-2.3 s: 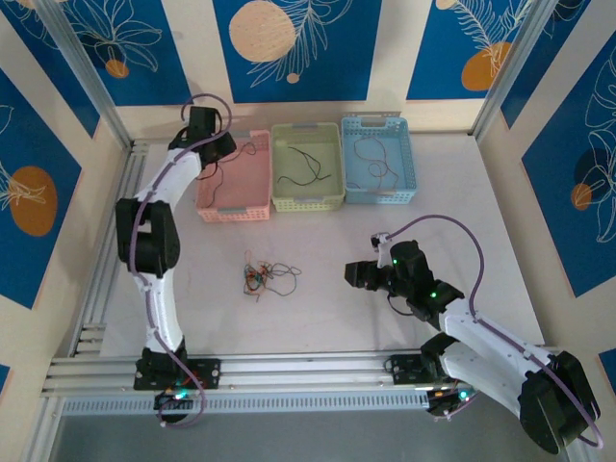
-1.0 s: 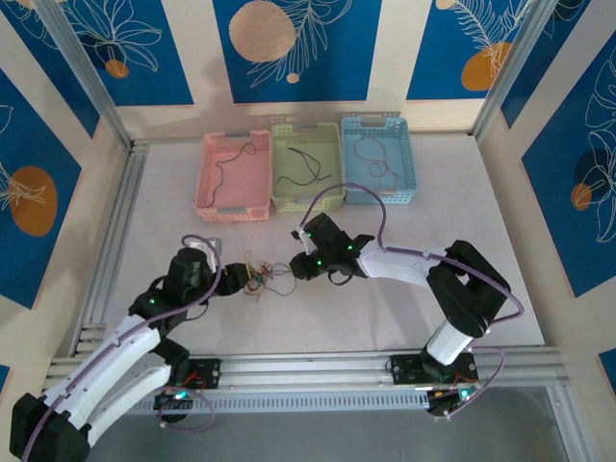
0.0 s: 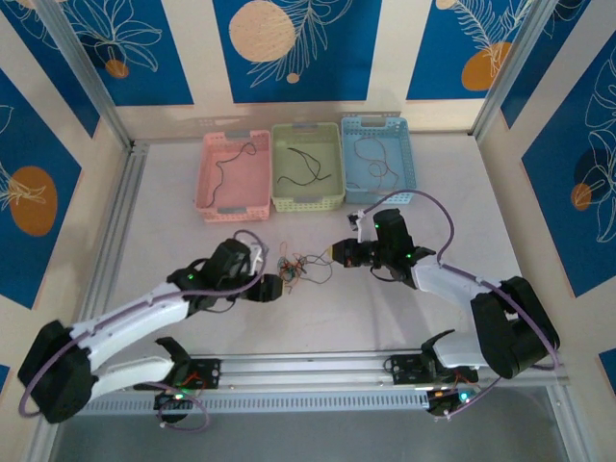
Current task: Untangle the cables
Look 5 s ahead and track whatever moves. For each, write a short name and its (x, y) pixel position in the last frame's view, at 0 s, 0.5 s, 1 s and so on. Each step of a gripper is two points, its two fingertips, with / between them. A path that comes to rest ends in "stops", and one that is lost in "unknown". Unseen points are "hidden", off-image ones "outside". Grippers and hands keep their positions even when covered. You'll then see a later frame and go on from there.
long thin black cable: (312, 267) (312, 267) (312, 267) (312, 267) (337, 241) (375, 241) (350, 236) (329, 170) (314, 134) (310, 149) (305, 161)
short black cable: (290, 269) (290, 269) (290, 269) (287, 270) (236, 244) (221, 244) (233, 251) (231, 259) stops
red-orange cable: (290, 267) (290, 267) (290, 268) (288, 269) (237, 245) (221, 246) (229, 251) (227, 258) stops
green cable: (289, 271) (289, 271) (289, 271) (286, 273) (234, 247) (219, 249) (230, 257) (229, 263) stops
dark brown cable: (292, 269) (292, 269) (292, 269) (289, 269) (238, 244) (223, 244) (233, 252) (231, 260) stops
robot's left gripper: (263, 284)/(281, 287) (274, 261)/(288, 264) (276, 260)/(284, 262) (277, 264)/(278, 264) (221, 240)/(221, 240) (205, 240)/(206, 240) (217, 246)/(218, 246) (216, 258)/(217, 258) stops
robot's right gripper: (329, 251)/(330, 251) (329, 251)/(330, 251) (330, 252)/(330, 252) (331, 252)/(332, 252) (386, 244)/(386, 244) (396, 248)/(397, 249) (380, 214)/(380, 214) (364, 115)/(364, 115) (346, 91)/(346, 91) (324, 129)/(324, 130) (317, 139)/(325, 146)

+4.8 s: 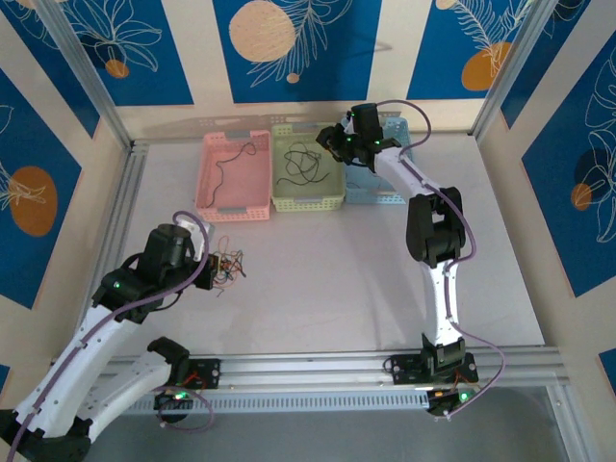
short black cable: (230, 264) (230, 264) (240, 259) (263, 260) (293, 264) (297, 271) (297, 273) (299, 269) (295, 266) (290, 263) (288, 264)
red-orange cable: (225, 263) (225, 263) (235, 258) (258, 259) (288, 263) (295, 269) stops
green cable: (228, 267) (228, 267) (238, 263) (261, 264) (292, 267) (296, 273) (297, 274) (300, 269) (303, 268) (306, 268) (310, 268)
dark brown cable: (230, 265) (230, 265) (240, 261) (262, 262) (292, 267) (295, 274) (296, 276) (298, 273) (294, 270) (289, 267) (287, 268)
robot's left gripper: (215, 259)/(215, 260) (213, 259)/(214, 259) (219, 259)/(220, 259) (255, 248)/(255, 248) (279, 257)/(279, 257) (286, 264)/(286, 264) (287, 266)/(287, 266) (286, 268)/(287, 268) (283, 261)/(283, 261) (273, 260)/(274, 260) (273, 261)/(273, 261)
robot's right gripper: (317, 140)/(324, 146) (322, 148)/(333, 150) (371, 193)/(392, 198) (327, 243)/(340, 239) (310, 256)/(320, 249) (308, 261)/(317, 253) (308, 262)/(311, 258) (313, 253)/(313, 253) (334, 250)/(334, 250) (345, 253)/(345, 253) (345, 249)/(353, 254)

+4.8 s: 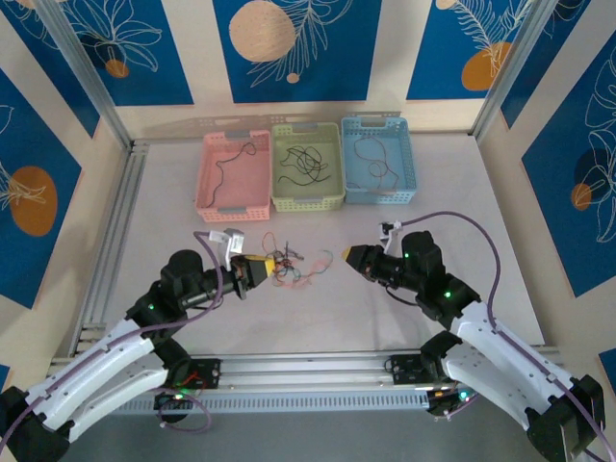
short black cable: (287, 261) (289, 266) (290, 268) (290, 268) (290, 268) (290, 266) (291, 265) (295, 261) (312, 249) (311, 261) (310, 261)
red-orange cable: (292, 267) (295, 270) (295, 270) (295, 270) (296, 270) (297, 265) (298, 261) (303, 256) (319, 245) (316, 253) (316, 252)
green cable: (308, 268) (311, 268) (311, 269) (311, 269) (311, 268) (313, 261) (316, 255) (321, 251) (333, 240) (330, 249) (332, 250)
dark brown cable: (286, 266) (288, 270) (289, 271) (289, 271) (289, 271) (289, 270) (290, 268) (295, 264) (312, 250) (312, 263) (311, 262)
robot's left gripper: (273, 261)/(273, 261) (274, 261)/(274, 261) (275, 262)/(275, 262) (275, 263)/(276, 263) (275, 263)/(276, 263) (273, 262)/(274, 262) (271, 262)/(272, 262) (268, 262)/(274, 265) (257, 252)/(271, 260) (302, 240)/(316, 258) (323, 249)/(331, 262)
robot's right gripper: (344, 253)/(347, 255) (341, 253)/(349, 256) (333, 253)/(340, 254) (326, 257)/(332, 258) (327, 255)/(331, 254) (335, 241)/(335, 241) (344, 232)/(345, 233) (348, 230)/(348, 230) (353, 224)/(354, 224) (343, 231)/(344, 231) (340, 234)/(340, 234)

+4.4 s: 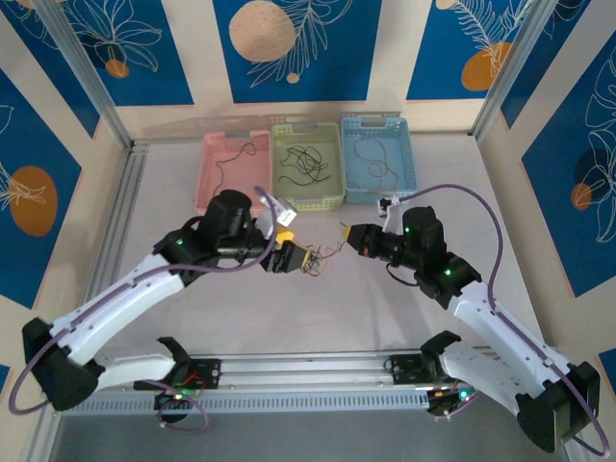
short black cable: (311, 261) (310, 261) (309, 261) (308, 262) (311, 260) (314, 259) (303, 257) (269, 292) (264, 297) (286, 265) (281, 269)
red-orange cable: (316, 253) (316, 252) (317, 251) (318, 249) (295, 249) (273, 248) (260, 247) (268, 263) (281, 267) (291, 257) (294, 257)
green cable: (329, 249) (331, 250) (334, 251) (336, 252) (348, 251) (359, 250) (349, 250) (321, 261) (319, 265) (338, 260) (343, 261)
dark brown cable: (312, 263) (312, 262) (311, 261) (311, 261) (313, 257) (316, 254) (302, 253) (273, 279) (274, 283) (297, 262) (300, 261)
robot's left gripper: (294, 237)/(309, 253) (322, 247)/(331, 263) (332, 252)/(333, 253) (313, 244)/(313, 244) (230, 232)/(231, 232) (190, 239)/(191, 239) (176, 243)/(177, 243) (264, 244)/(264, 244) (306, 254)/(320, 265) (252, 244)/(283, 252) (242, 273)/(267, 276)
robot's right gripper: (345, 232)/(345, 232) (340, 234)/(340, 234) (340, 235)/(340, 235) (360, 236)/(360, 236) (401, 243)/(401, 243) (411, 245)/(411, 246) (406, 243)/(406, 244) (345, 239)/(345, 239) (355, 239)/(355, 239) (381, 245)/(381, 245) (386, 249)/(386, 249)

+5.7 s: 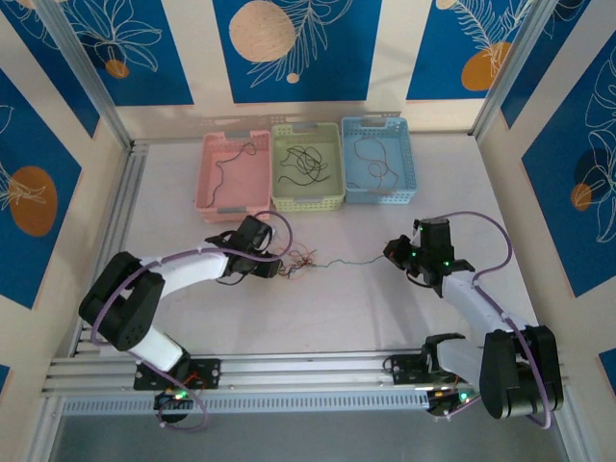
short black cable: (284, 269) (279, 258) (252, 239) (253, 238) (261, 234) (274, 227) (278, 225) (278, 227) (278, 232) (281, 233) (285, 234)
red-orange cable: (296, 257) (299, 253) (317, 240) (320, 236) (322, 234) (322, 234) hidden hidden (322, 234) stops
green cable: (345, 262) (346, 260) (364, 254) (360, 251) (363, 254) hidden hidden hidden (371, 260) stops
dark brown cable: (301, 262) (302, 257) (322, 244) (324, 240) (324, 238) hidden hidden hidden hidden hidden hidden
robot's left gripper: (258, 260)/(273, 265) (266, 263)/(267, 263) (241, 249)/(241, 249) (224, 243)/(225, 243) (254, 247)/(255, 247) (268, 240)/(268, 240) (272, 240)/(272, 239) (270, 240)/(271, 240) (267, 247)/(267, 247) (259, 249)/(260, 249) (257, 254)/(257, 255)
robot's right gripper: (387, 249)/(387, 249) (387, 249)/(388, 249) (409, 250)/(409, 251) (407, 254)/(410, 257) (354, 244)/(372, 246) (292, 255)/(304, 246) (276, 235)/(286, 231) (283, 230)/(283, 230) (298, 229)/(313, 223) (274, 240)/(288, 217) (271, 232)/(273, 230)

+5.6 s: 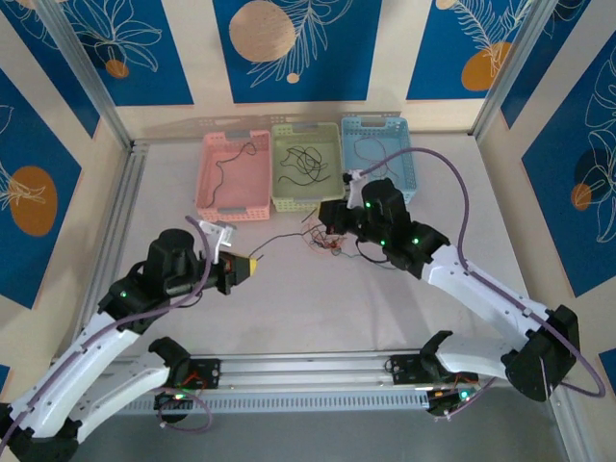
short black cable: (289, 235) (293, 198) (298, 162) (300, 155) (302, 167) stops
red-orange cable: (322, 234) (322, 234) (322, 234) (322, 234) (322, 234) (322, 234) (322, 234) (322, 234) (315, 236) (295, 254) (292, 264)
green cable: (371, 260) (371, 260) (371, 260) (371, 260) (371, 260) (371, 260) (371, 260) (371, 260) (364, 259) (342, 260) (332, 262)
dark brown cable: (324, 238) (324, 238) (324, 238) (324, 238) (324, 238) (324, 238) (324, 238) (324, 238) (319, 240) (301, 254) (295, 257)
robot's left gripper: (253, 261)/(254, 261) (256, 270)/(256, 271) (242, 263)/(249, 264) (231, 272)/(239, 273) (230, 273)/(239, 274) (232, 275)/(242, 276) (236, 278)/(247, 279) (236, 278)/(247, 279) (237, 280)/(249, 280) (250, 281)/(262, 281) (256, 267)/(272, 270)
robot's right gripper: (321, 205)/(322, 205) (355, 199)/(355, 200) (355, 161)/(356, 162) (344, 141)/(344, 142) (339, 147)/(346, 153) (337, 167)/(349, 177) (339, 216)/(349, 218) (338, 243)/(345, 244) (332, 241)/(336, 242) (314, 249)/(314, 249) (306, 255)/(306, 254)

